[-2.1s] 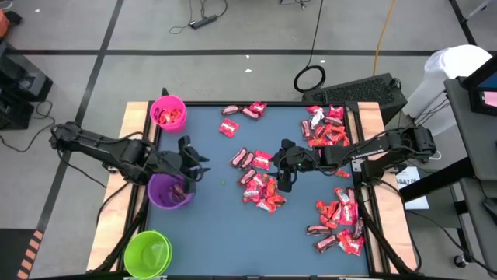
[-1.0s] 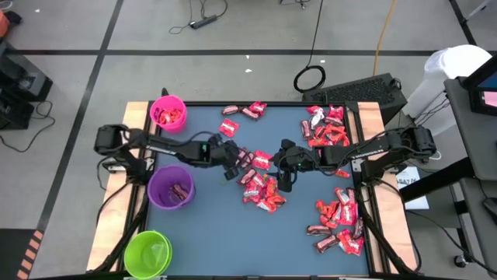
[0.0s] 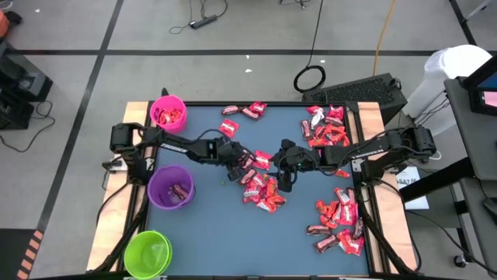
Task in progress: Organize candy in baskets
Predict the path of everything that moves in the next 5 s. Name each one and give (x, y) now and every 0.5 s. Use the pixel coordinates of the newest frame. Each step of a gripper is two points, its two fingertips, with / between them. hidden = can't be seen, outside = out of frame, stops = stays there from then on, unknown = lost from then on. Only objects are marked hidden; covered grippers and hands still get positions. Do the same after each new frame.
brown chocolate bar: (241, 159) (244, 162) (224, 167) (205, 175) (185, 182) (178, 183) (177, 190) stops
robot's left gripper: (236, 159)/(237, 161) (235, 161)/(236, 163) (215, 173)/(215, 174) (180, 180)/(180, 181) (171, 186)/(172, 187) (173, 183)/(173, 184) (176, 177)/(178, 185) (201, 159)/(204, 168) (214, 149)/(220, 163) (236, 149)/(241, 163) (243, 152)/(248, 165)

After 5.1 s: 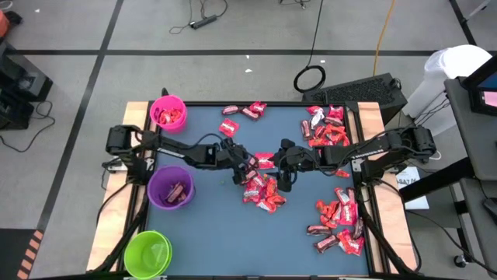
brown chocolate bar: (249, 163) (249, 163) (250, 162) (246, 160) (231, 170) (209, 175) (187, 181) (179, 184) (179, 191) (181, 198) (181, 198)
robot's left gripper: (243, 153)/(248, 166) (244, 159)/(247, 171) (245, 161)/(246, 165) (241, 163)/(241, 165) (226, 171)/(227, 174) (191, 181)/(192, 184) (172, 186)/(173, 188) (175, 184)/(176, 188) (182, 176)/(186, 186) (210, 165)/(213, 177) (231, 167)/(234, 178)

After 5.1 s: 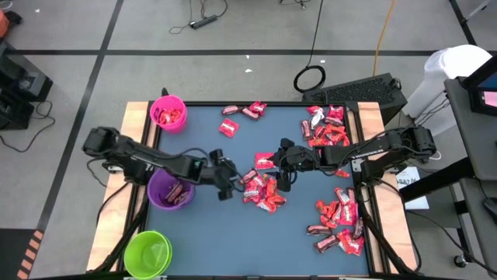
brown chocolate bar: (247, 177) (247, 177) (248, 177) (247, 176) (240, 174) (223, 174) (192, 179) (175, 184) (178, 189) stops
robot's left gripper: (234, 167)/(237, 178) (241, 172)/(243, 182) (242, 173)/(243, 182) (243, 176)/(243, 179) (239, 174)/(239, 177) (219, 174)/(219, 177) (184, 178)/(184, 181) (165, 183)/(166, 185) (170, 182)/(173, 188) (186, 176)/(187, 185) (209, 145)/(213, 156)

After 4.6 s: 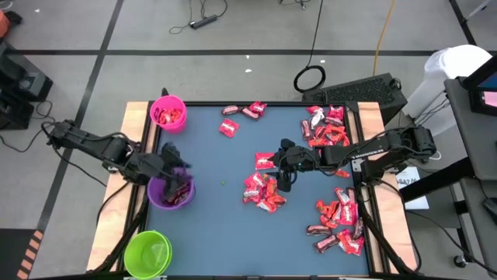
robot's left gripper: (192, 166)/(194, 177) (214, 144)/(218, 154) (228, 129)/(232, 137) (227, 115)/(233, 122) (228, 109)/(233, 116) (224, 108)/(229, 114) (226, 110)/(228, 112) (229, 113)/(231, 115) (228, 126)/(229, 130) (204, 158)/(205, 162) (173, 175)/(174, 178)

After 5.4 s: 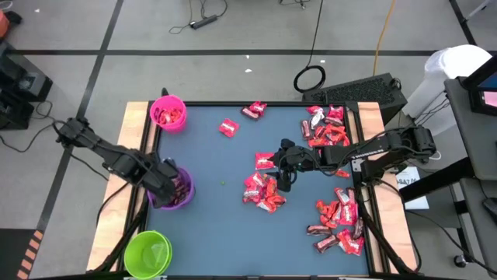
red candy packet: (264, 160) (264, 160) (264, 160) (264, 160) (264, 160) (263, 159) (261, 161) (257, 169) (254, 177) (252, 181) (251, 182)
robot's left gripper: (166, 181)/(168, 184) (170, 177)/(172, 185) (193, 179)/(193, 190) (219, 175)/(219, 187) (227, 183)/(226, 194) (232, 176)/(232, 187) (233, 174)/(234, 184) (235, 174)/(235, 185) (243, 178)/(242, 188) (245, 178)/(244, 188) (246, 184)/(246, 187)
robot's right gripper: (266, 173)/(268, 161) (266, 173)/(267, 161) (265, 173)/(267, 161) (266, 173)/(267, 161) (266, 171)/(268, 159) (269, 168)/(271, 157) (271, 160)/(271, 159) (266, 163)/(266, 163) (261, 180)/(261, 180) (257, 183)/(257, 183) (254, 183)/(254, 183)

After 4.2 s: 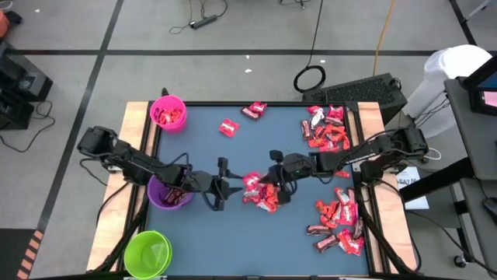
red candy packet: (252, 180) (252, 181) (251, 182) (227, 199) (190, 227) (167, 244) (154, 251) (150, 252) (157, 251) stops
robot's left gripper: (244, 178)/(243, 188) (246, 181)/(245, 189) (246, 186)/(246, 187) (228, 196)/(227, 198) (188, 230)/(188, 232) (161, 244)/(161, 246) (157, 246)/(157, 247) (151, 250)/(152, 251) (150, 248)/(153, 254) (186, 213)/(187, 224) (221, 199)/(224, 209)
robot's right gripper: (259, 183)/(259, 183) (256, 183)/(256, 183) (254, 183)/(254, 181) (259, 183)/(258, 179) (259, 184)/(259, 179) (259, 181)/(259, 177) (259, 177)/(259, 172) (260, 185)/(260, 180) (262, 193)/(260, 183) (261, 196)/(260, 187) (260, 205)/(258, 195)

